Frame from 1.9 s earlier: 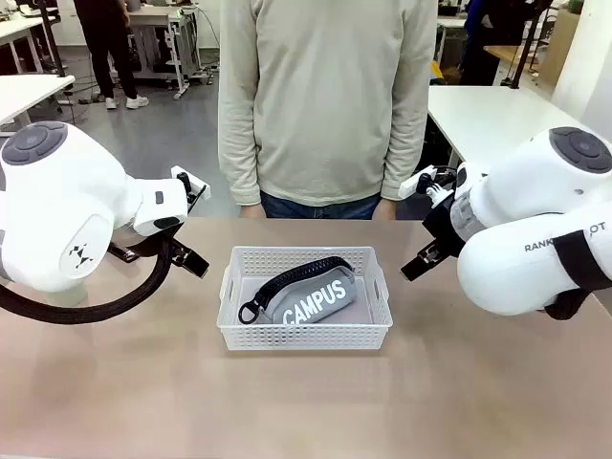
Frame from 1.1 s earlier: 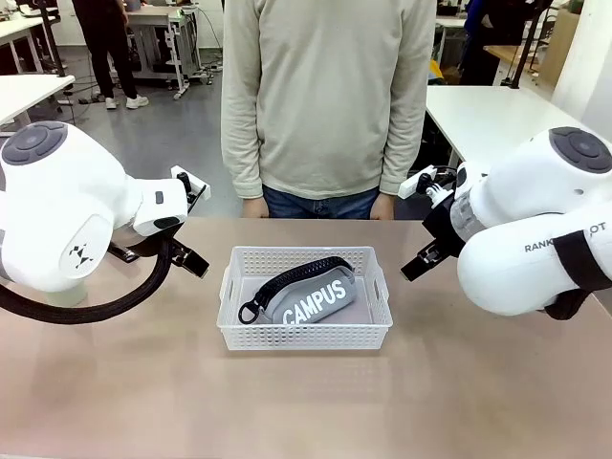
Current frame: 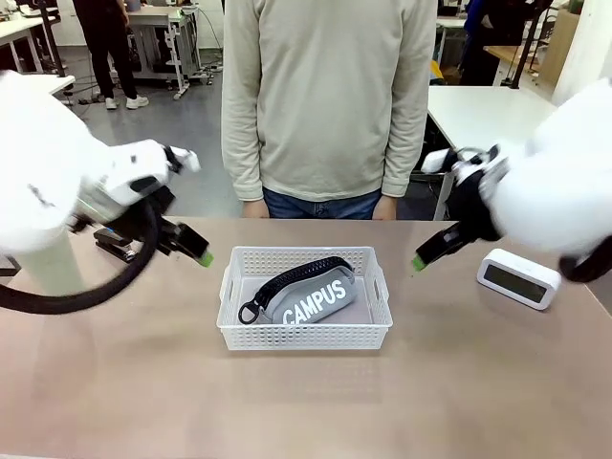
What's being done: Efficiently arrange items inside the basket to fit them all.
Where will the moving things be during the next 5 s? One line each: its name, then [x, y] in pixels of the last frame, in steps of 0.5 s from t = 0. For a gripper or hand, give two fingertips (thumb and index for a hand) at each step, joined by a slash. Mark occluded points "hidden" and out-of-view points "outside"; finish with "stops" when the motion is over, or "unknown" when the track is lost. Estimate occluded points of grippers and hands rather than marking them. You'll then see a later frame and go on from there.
gray CAMPUS pencil case: [305, 294] [305, 294] [305, 294] [313, 274] [347, 286] [355, 291] stops
hand on the left: [268, 224]/[261, 237] [265, 229]/[256, 241] [270, 234]/[256, 247] [286, 240]/[288, 253] [343, 265]/[353, 291] [321, 214]/[322, 229] [269, 219]/[264, 231] [236, 231]/[230, 243] [230, 232]/[224, 244] [232, 231]/[226, 243] [246, 230]/[240, 243]
hand on the right: [373, 221]/[379, 234] [369, 224]/[375, 237] [338, 218]/[348, 239] [324, 223]/[336, 241] [346, 242]/[358, 259] [359, 206]/[355, 214] [361, 214]/[364, 226] [355, 219]/[360, 232] [351, 221]/[356, 235] [348, 223]/[354, 236] [357, 221]/[363, 235]
robot's left gripper: [203, 257]/[168, 248] [46, 126]/[27, 166] outside outside outside stops
robot's right gripper: [452, 249]/[418, 259] [599, 178]/[590, 133] outside outside outside outside outside outside outside/[597, 241] outside/[582, 256] [565, 272]/[522, 268]

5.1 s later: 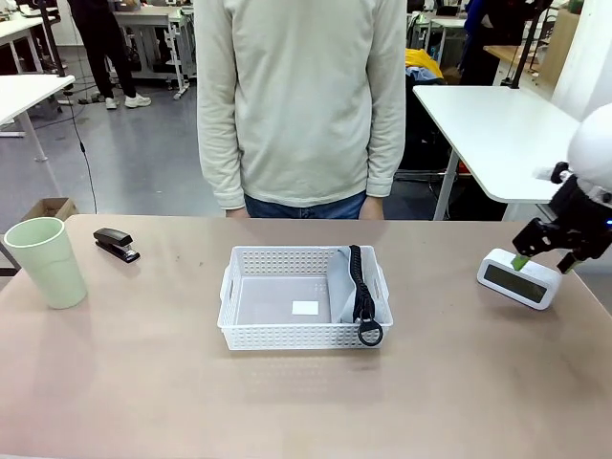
white digital clock: [519, 279] [519, 279] [519, 279] [519, 279] [519, 279] [519, 279] [519, 279] [519, 279] [520, 277] [520, 277] [534, 273]
hand on the left: [250, 230]/[243, 243] [258, 229]/[251, 241] [262, 229]/[255, 241] stops
robot's right gripper: [559, 272]/[515, 267] [548, 268]/[506, 264] [541, 268]/[524, 287] [542, 270]/[524, 288] [535, 256]/[518, 278] [526, 267]/[511, 288] [522, 275]/[507, 295] [520, 280]/[509, 296] [516, 288]/[513, 293] [519, 283]/[511, 295] [532, 280]/[521, 289]

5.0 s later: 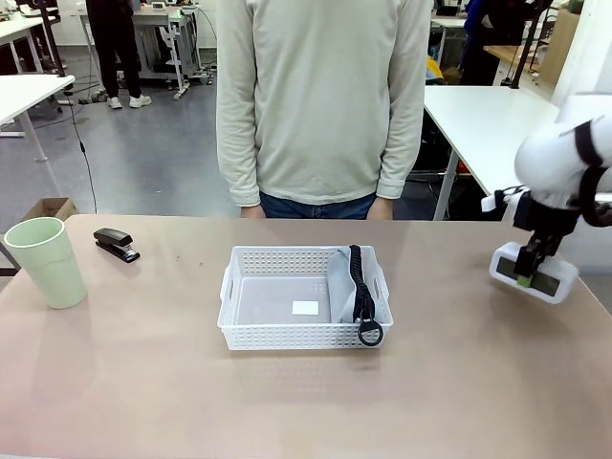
white digital clock: [534, 273] [544, 260] [554, 248] [503, 213] [339, 216] [277, 259] [287, 254] [282, 274] [295, 292] stops
robot's right gripper: [532, 280]/[521, 289] [588, 255]/[565, 261] [584, 259]/[561, 264] [497, 218]/[476, 227] [340, 227]/[320, 235] [285, 267]/[267, 276] [294, 262]/[275, 270] [288, 277]/[271, 292] [302, 292]/[286, 308] [302, 294]/[287, 308] [301, 298]/[286, 312]

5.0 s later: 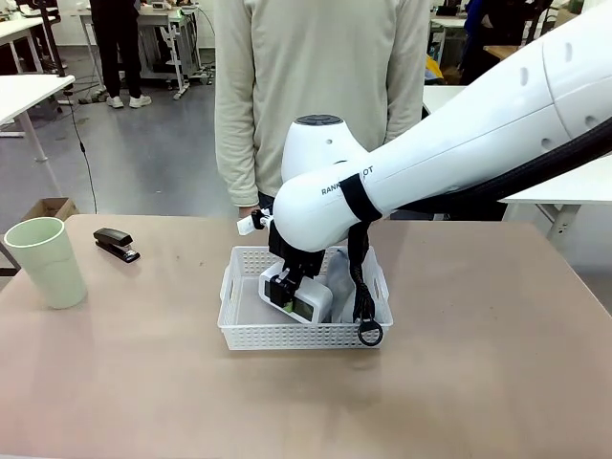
white digital clock: [295, 295] [294, 295] [294, 295] [294, 295] [294, 295] [288, 303] [284, 321] stops
hand on the left: [263, 229]/[256, 241] [262, 229]/[255, 241] [262, 227]/[255, 239] [266, 217]/[259, 231] [284, 218]/[280, 239] [282, 253]/[274, 271] [274, 283]/[265, 297] [270, 253]/[264, 269] [254, 214]/[247, 219] [236, 226]/[230, 237] [231, 232]/[225, 244]
hand on the right: [366, 224]/[372, 236] [365, 224]/[371, 236] [365, 223]/[371, 235] [366, 216]/[372, 230] [322, 238]/[333, 252] [301, 260]/[312, 286] [290, 275]/[303, 305] [303, 249]/[311, 270] [338, 213]/[344, 219] [347, 218]/[353, 229] [349, 223]/[355, 236]
robot's right gripper: [301, 298]/[286, 312] [302, 291]/[280, 310] [303, 272]/[276, 293] [352, 232]/[318, 233] [505, 252]/[508, 213] outside outside stops

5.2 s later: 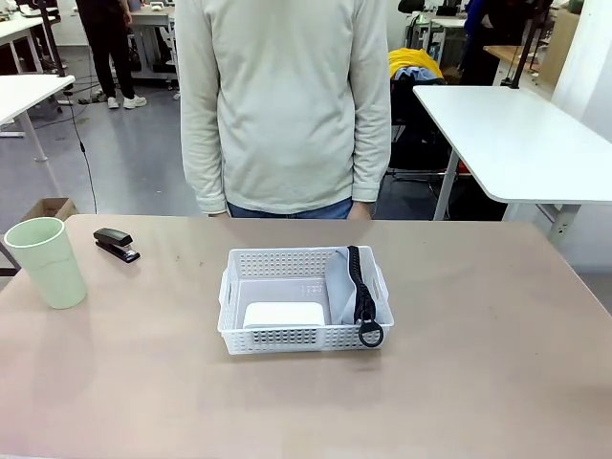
hand on the left: [232, 232]/[227, 245] [236, 229]/[230, 241] [244, 228]/[238, 240] [251, 227]/[245, 240] [259, 227]/[252, 239] stops
hand on the right: [348, 225]/[354, 237] [347, 224]/[353, 236] [352, 224]/[358, 237] [357, 224]/[363, 237] [362, 225]/[368, 237] stops
robot's left gripper: outside outside [18, 157]/outside [77, 164]/[26, 176] [97, 164]/[49, 178] [111, 180]/[71, 181] [61, 199]/[57, 189] [26, 205]/[62, 193] [35, 205]/[66, 192] [63, 205]/[99, 189] [92, 229]/[125, 211]

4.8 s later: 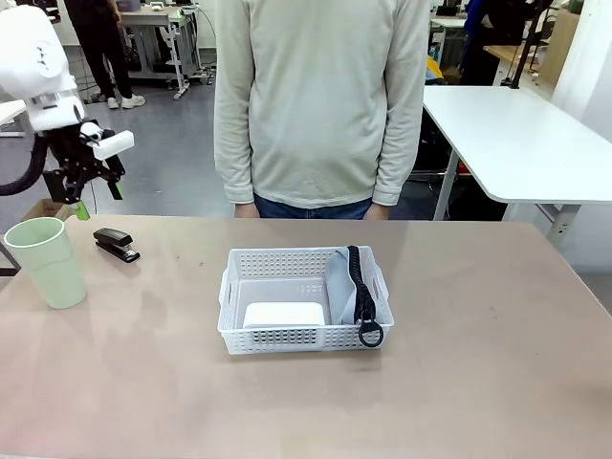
black stapler: [116, 245] [116, 245] [116, 245] [116, 245] [116, 245] [116, 245] [116, 244] [118, 243] [117, 216] [100, 172] [67, 166]
robot's left gripper: [86, 219]/[120, 200] [100, 237]/[129, 219] [100, 235]/[130, 217] [101, 236]/[133, 218] [97, 245]/[131, 230] [98, 247]/[132, 232] [110, 248]/[119, 244] [110, 247]/[121, 242] [114, 237]/[124, 231] [87, 163]/[95, 155] [8, 179]/[18, 166]

